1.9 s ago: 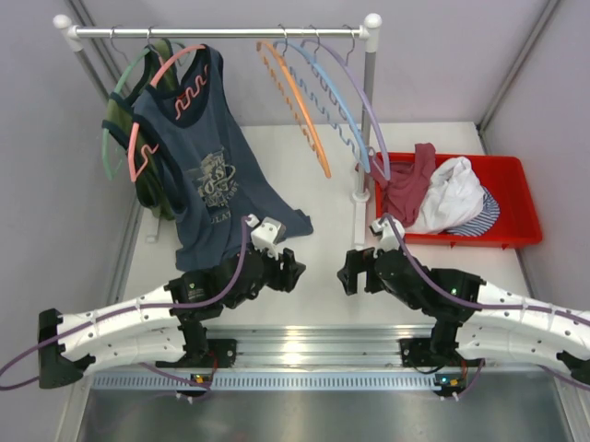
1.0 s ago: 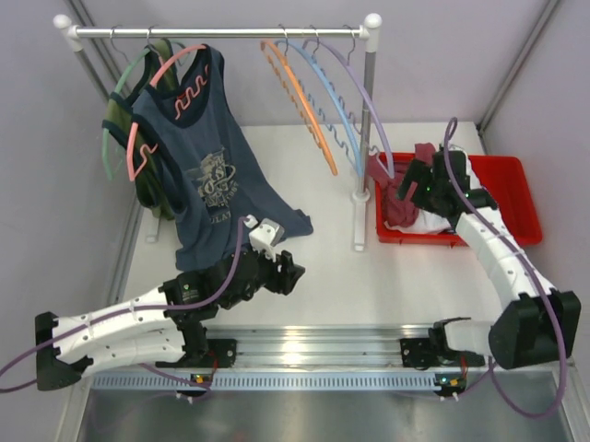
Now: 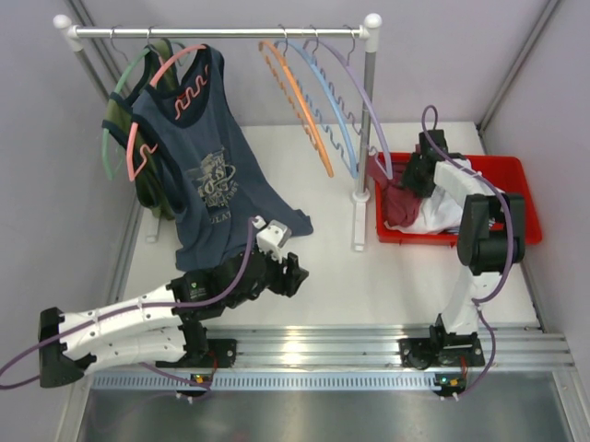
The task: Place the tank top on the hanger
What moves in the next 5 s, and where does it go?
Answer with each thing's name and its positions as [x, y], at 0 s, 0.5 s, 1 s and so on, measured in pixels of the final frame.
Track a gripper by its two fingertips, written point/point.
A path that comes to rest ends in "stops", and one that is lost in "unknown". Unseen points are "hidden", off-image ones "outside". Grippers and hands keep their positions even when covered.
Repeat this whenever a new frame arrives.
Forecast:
maroon tank top: [403, 187] [405, 183] [427, 173] [397, 211] [330, 274] [334, 284] [337, 288] [337, 288] [337, 287] [336, 286] [329, 270]
orange hanger: [297, 103] [294, 105] [290, 105] [297, 105] [294, 105] [292, 106] [289, 107] [287, 106] [283, 105] [280, 104] [278, 101]
robot's left gripper: [289, 261]/[307, 272] [291, 257]/[309, 267] [287, 247]/[306, 257] [280, 243]/[299, 251] [261, 243]/[282, 247] [262, 273]/[283, 273] [268, 273]/[287, 272] [282, 278]/[282, 278] [282, 263]/[282, 263] [281, 262]/[281, 262] [264, 244]/[264, 244]
robot's right gripper: [402, 189]/[415, 195] [419, 169]/[419, 169] [444, 140]/[445, 140] [413, 173]/[414, 173] [351, 243]/[352, 243] [362, 286]/[382, 286] [363, 256]/[380, 256] [358, 259]/[372, 258] [362, 262]/[377, 261] [360, 290]/[370, 289] [388, 276]/[389, 276]

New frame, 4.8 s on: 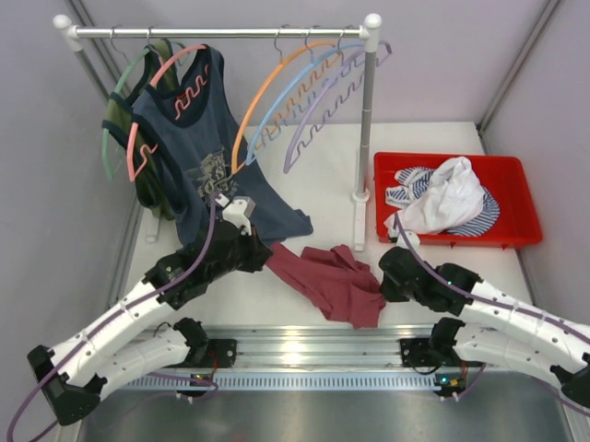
maroon tank top: [332, 284] [325, 242] [332, 255] [332, 269] [329, 274] stops
robot's left gripper: [270, 251]/[270, 251] [249, 210]/[249, 210] [242, 181]/[242, 181] [267, 305]/[267, 305] [271, 283]/[271, 283] [261, 274]/[265, 274] [258, 271]/[267, 270] [248, 244]/[261, 243] [223, 156]/[243, 156] [255, 69]/[280, 72] [263, 78]/[284, 82]
robot's right gripper: [381, 289]/[382, 289] [406, 221]/[407, 221] [415, 186]/[415, 186] [386, 294]/[396, 295] [355, 267]/[367, 268] [353, 264]/[355, 264] [371, 275]/[372, 275] [371, 276]/[379, 276] [368, 268]/[381, 267] stops

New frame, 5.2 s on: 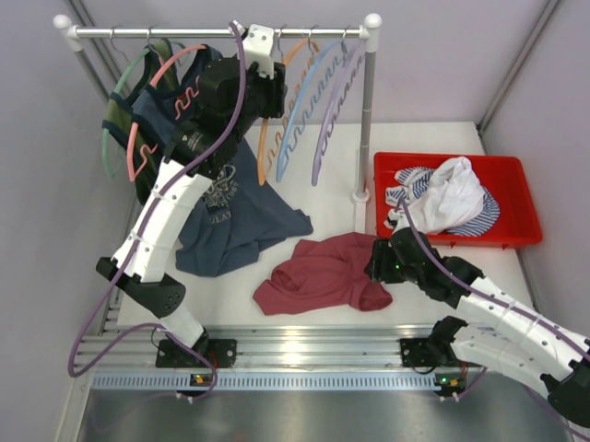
orange hanger: [282, 105] [280, 103] [286, 92] [279, 86] [265, 109] [258, 170] [266, 226] [276, 251] [281, 263] [284, 274] [289, 277]
robot's left gripper: [265, 83]/[283, 88] [270, 92]/[284, 95] [275, 99]/[279, 100] [264, 88]/[268, 88] [246, 107]/[250, 108] [232, 179]/[236, 180] [251, 233]/[254, 234] [257, 252]/[260, 254] [261, 263]/[263, 265] [262, 271]/[264, 273] [271, 268]/[273, 271]
robot's right gripper: [366, 269]/[380, 269] [366, 269]/[379, 269] [366, 269]/[379, 268] [366, 269]/[379, 269] [366, 270]/[379, 269] [366, 271]/[378, 270] [354, 271]/[366, 269] [352, 268]/[361, 267] [364, 265]/[364, 265] [370, 261]/[370, 261] [370, 263]/[370, 263]

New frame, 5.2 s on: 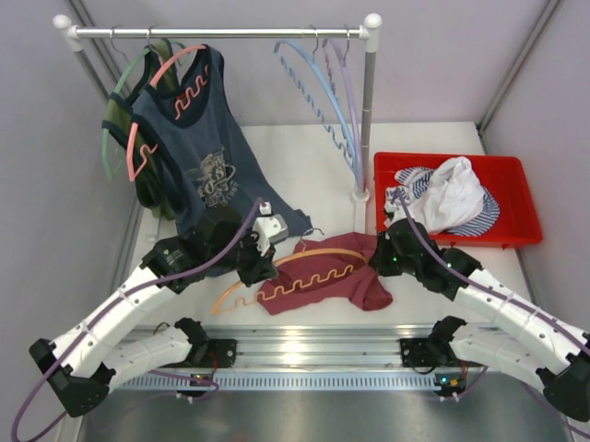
orange hanger: [291, 277] [302, 272] [315, 267] [327, 265] [336, 264] [342, 266] [346, 270] [348, 274] [350, 273] [351, 270] [352, 269]
robot's left gripper: [275, 271]/[277, 274] [286, 269]/[287, 272] [299, 261]/[299, 264] [308, 260]/[309, 263] [319, 260]/[320, 263] [326, 261]/[327, 263] [331, 267]/[331, 269] [334, 269]/[335, 271] [336, 268]/[337, 270] [334, 251]/[340, 259] [302, 229]/[314, 234]
robot's right gripper: [370, 262]/[371, 262] [370, 260]/[370, 260] [369, 261]/[369, 261] [369, 259]/[369, 259] [370, 257]/[371, 257] [372, 253]/[377, 252] [359, 246]/[370, 243] [355, 247]/[365, 245] [356, 246]/[357, 246] [363, 243]/[364, 243] [364, 244]/[364, 244]

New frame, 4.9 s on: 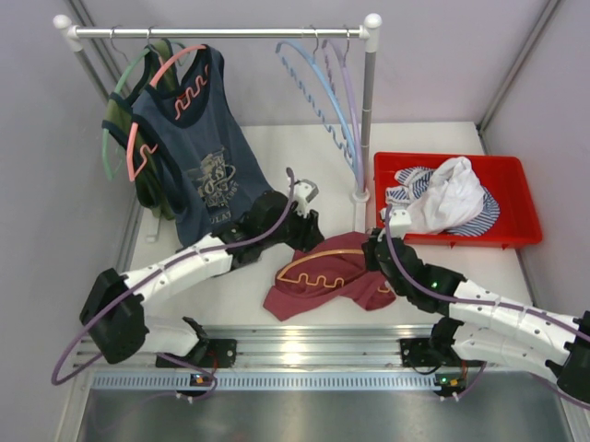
maroon tank top: [333, 275] [333, 275] [333, 275] [333, 275] [333, 276] [333, 276] [335, 273] [336, 268] [336, 265] stops
orange hanger: [352, 269] [352, 269] [352, 269] [352, 269] [353, 271] [353, 274] [352, 274] [349, 264] [339, 256] [339, 252] [345, 252]
robot's left gripper: [311, 232]/[322, 238] [263, 262]/[276, 259] [262, 279]/[275, 274] [269, 286]/[279, 282] [275, 287]/[275, 287] [272, 280]/[272, 280] [281, 263]/[281, 263] [302, 243]/[302, 243] [311, 229]/[311, 229] [298, 225]/[312, 229] [299, 221]/[313, 236]
robot's right gripper: [364, 244]/[364, 244] [365, 244]/[365, 244] [365, 245]/[366, 245] [365, 245]/[366, 245] [366, 245]/[367, 245] [364, 250]/[364, 250] [362, 249]/[362, 249] [359, 235]/[359, 235] [348, 227]/[349, 227] [349, 225]/[350, 225] [356, 225]/[357, 225]

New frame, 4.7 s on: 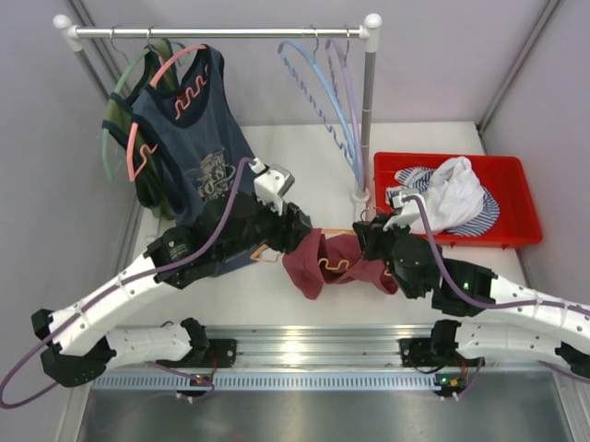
maroon tank top: [337, 262] [341, 264] [343, 266] [342, 268] [337, 264] [301, 233] [267, 204] [258, 183] [250, 161] [247, 157] [248, 157]
orange hanger: [342, 250] [349, 254] [352, 256] [347, 258] [331, 251] [274, 210] [238, 165] [229, 133] [217, 112] [216, 108] [212, 110]
robot's left gripper: [293, 217]/[310, 228] [302, 223]/[313, 239] [313, 247]/[319, 261] [312, 263]/[314, 266] [297, 265]/[299, 268] [251, 238]/[255, 239] [215, 172]/[220, 172] [215, 145]/[220, 145] [203, 119]/[208, 118] [202, 119]/[206, 118] [188, 122]/[205, 120]
robot's right gripper: [356, 222]/[356, 222] [360, 227]/[360, 227] [361, 229]/[361, 228] [353, 231]/[362, 229] [348, 238]/[383, 231] [366, 233]/[403, 228] stops

